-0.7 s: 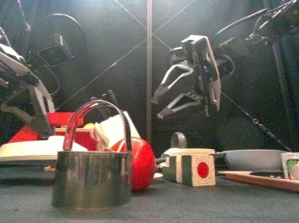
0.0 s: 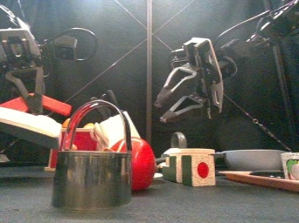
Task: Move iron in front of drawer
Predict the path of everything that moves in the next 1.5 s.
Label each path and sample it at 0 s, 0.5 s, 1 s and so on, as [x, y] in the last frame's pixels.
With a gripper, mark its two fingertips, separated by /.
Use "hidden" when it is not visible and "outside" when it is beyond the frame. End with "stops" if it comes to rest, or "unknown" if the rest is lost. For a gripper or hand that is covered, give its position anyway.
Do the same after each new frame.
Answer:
toy iron with red handle: [32, 122] [35, 122] [36, 135] [32, 157]
robot's left gripper: [46, 107]/[45, 99] [44, 109]/[49, 105] [42, 123]/[50, 122] [36, 133]/[56, 130]
robot's right gripper: [160, 93]/[169, 117] [160, 93]/[169, 117] [164, 85]/[172, 108] [167, 83]/[174, 106]

